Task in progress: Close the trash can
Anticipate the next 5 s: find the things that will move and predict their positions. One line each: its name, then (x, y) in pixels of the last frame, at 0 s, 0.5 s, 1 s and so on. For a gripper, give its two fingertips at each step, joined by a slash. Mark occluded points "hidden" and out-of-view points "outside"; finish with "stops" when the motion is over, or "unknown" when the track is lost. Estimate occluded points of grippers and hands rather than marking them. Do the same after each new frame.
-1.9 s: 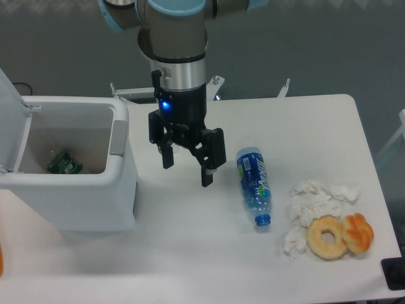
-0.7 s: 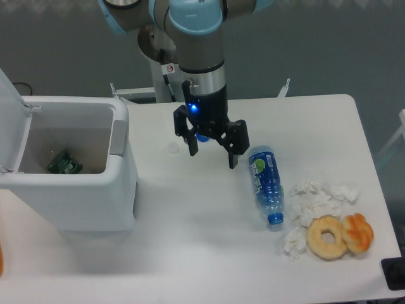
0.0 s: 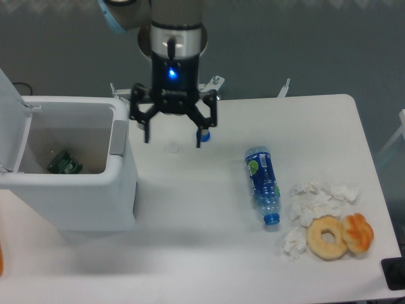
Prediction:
white trash can lid: (1, 114) (1, 114) (1, 114) (1, 114) (1, 114) (1, 114) (1, 114) (1, 114) (3, 114) (9, 114) (27, 116)
gripper: (196, 145)/(148, 141) (134, 124)/(81, 114) (67, 85)/(6, 59) (4, 58)/outside outside outside outside outside outside outside outside

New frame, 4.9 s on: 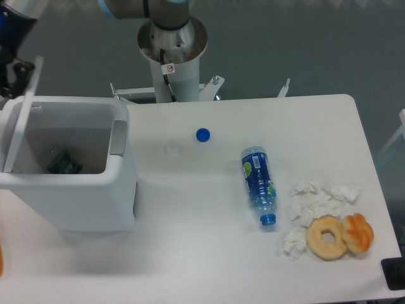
white trash can lid: (24, 114) (39, 123) (47, 129) (54, 134) (56, 136) stops
gripper: outside (29, 123)/outside (53, 140)/(4, 113) (72, 147)/(25, 121) (88, 152)/(43, 126) (89, 154)/(45, 130) (89, 155)/(47, 130) (88, 155)/(46, 130) (89, 155)/(46, 130) (108, 151)/(62, 127) (161, 153)/(112, 134)

